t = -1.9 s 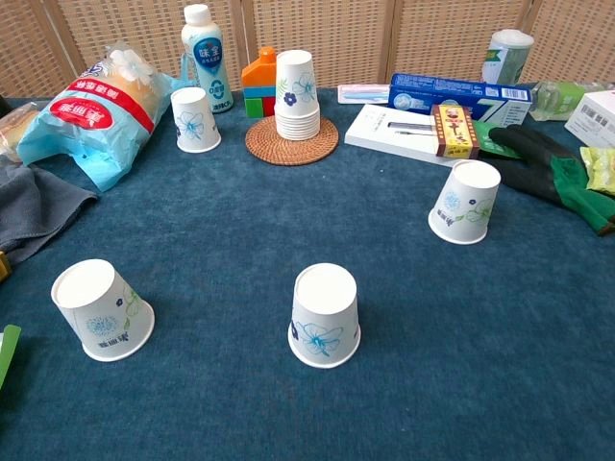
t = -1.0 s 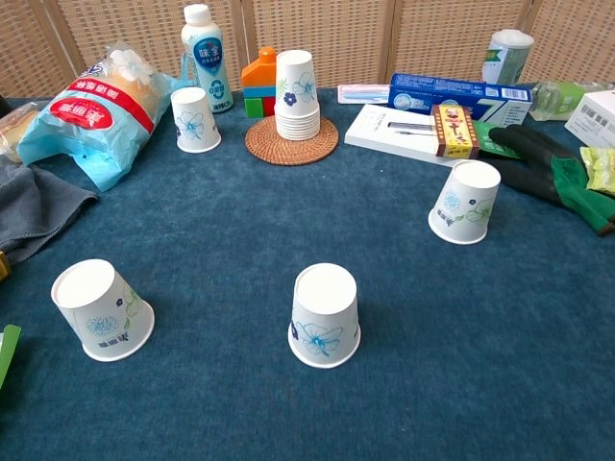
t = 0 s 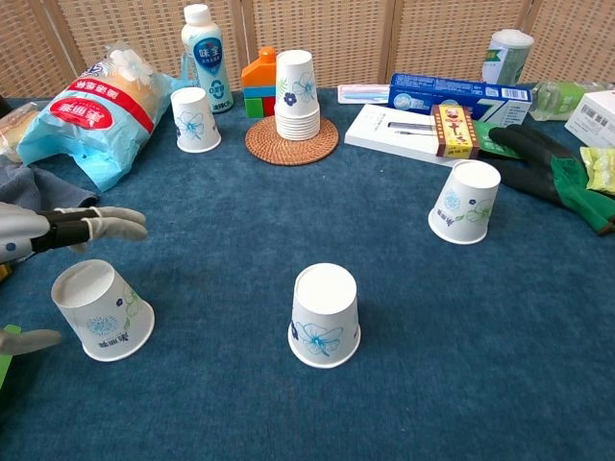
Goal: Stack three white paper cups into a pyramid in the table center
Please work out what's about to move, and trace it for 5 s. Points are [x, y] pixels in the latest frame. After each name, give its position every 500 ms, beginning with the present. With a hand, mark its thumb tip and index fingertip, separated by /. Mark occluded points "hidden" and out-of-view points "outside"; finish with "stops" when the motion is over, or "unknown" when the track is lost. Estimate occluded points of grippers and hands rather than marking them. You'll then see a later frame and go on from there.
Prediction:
white paper cup with blue and green flowers: [104, 310] [100, 318] [104, 276] [148, 227] [212, 225] [232, 231] [234, 238] stops
left robot hand: [60, 337]/[146, 234] [95, 333]/[157, 281] [106, 285]/[149, 255] [150, 232]/[190, 202] [214, 231]/[252, 202] [238, 233]/[276, 201] [230, 252]/[285, 190] [197, 218]/[256, 150] [111, 177]/[174, 93] [40, 153]/[97, 61] [7, 131]/[43, 31]

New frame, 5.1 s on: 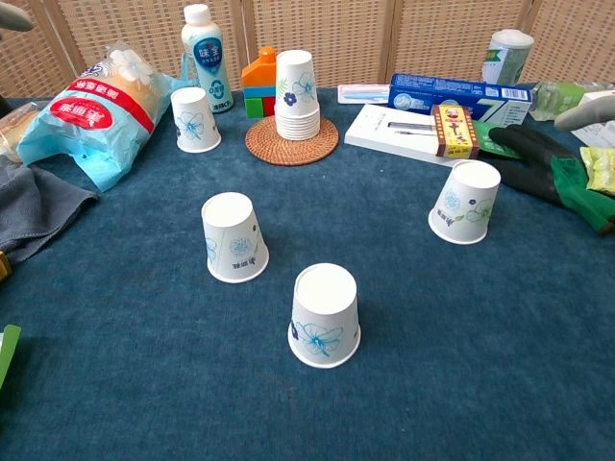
white paper cup with blue flowers: [325, 316] [325, 316] [325, 316] [325, 316] [325, 316] [325, 316] [325, 316] [326, 316] [324, 311] [320, 275] [298, 246]
left robot hand: [0, 127]/[32, 25] outside [0, 154]/[36, 50] [73, 211]/[164, 113] [204, 272]/[308, 189] [279, 317]/[376, 248] [302, 334]/[395, 270] [323, 332]/[402, 280] [330, 325]/[363, 308] [327, 283]/[357, 267] [303, 251]/[333, 235]
right robot hand: [613, 226]/[556, 125] [613, 245]/[511, 148] [613, 230]/[521, 138] [613, 173]/[584, 72] outside outside outside outside outside outside outside

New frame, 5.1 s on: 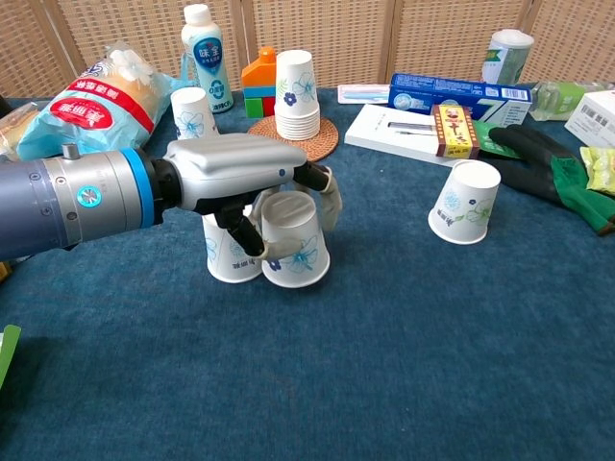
left robot hand: [299, 245]/[329, 229] [302, 242]/[330, 226] [304, 240]/[332, 222] [300, 238]/[338, 207] [294, 229]/[353, 167] [221, 177]/[287, 97] [72, 141]/[143, 45] [20, 141]/[87, 41] [2, 137]/[64, 35] [0, 137]/[46, 35] [0, 134]/[29, 31]
right robot hand: outside outside outside outside outside outside [601, 186]/[527, 103] [543, 201]/[473, 130] [515, 206]/[450, 144] [499, 214]/[439, 157] [485, 212]/[443, 184]

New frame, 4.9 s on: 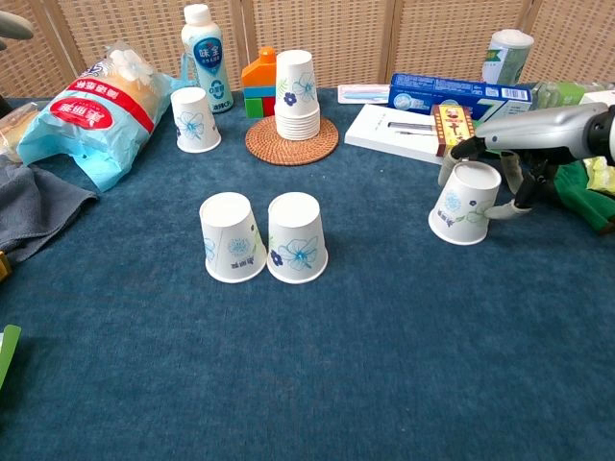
white paper cup with blue and green flowers: [465, 204] [470, 201] [464, 173] [425, 159] [377, 150] [344, 150] [312, 158] [293, 159] [283, 156] [270, 165] [255, 173]
left robot hand: [0, 136]/[32, 34] [0, 127]/[17, 22] [0, 127]/[17, 23] outside outside outside outside outside outside outside outside
right robot hand: [485, 213]/[441, 183] [484, 207]/[449, 186] [480, 180]/[440, 158] [445, 166]/[399, 144] [400, 154]/[348, 137] [365, 153]/[315, 134] [332, 161]/[282, 144] [311, 162]/[262, 145] [300, 158]/[253, 142] [283, 167]/[237, 152] [267, 174]/[221, 158]

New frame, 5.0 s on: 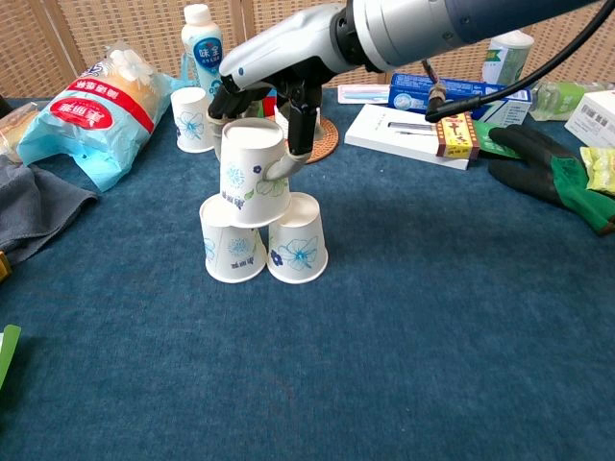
right robot hand: [267, 174]/[221, 158] [269, 177]/[223, 160] [270, 179]/[222, 162] [277, 175]/[220, 153] [284, 170]/[218, 139] [279, 151]/[212, 110] [291, 107]/[230, 58] [357, 56]/[297, 13] [449, 32]/[393, 0] [540, 33]/[490, 0] [595, 18]/[552, 0]

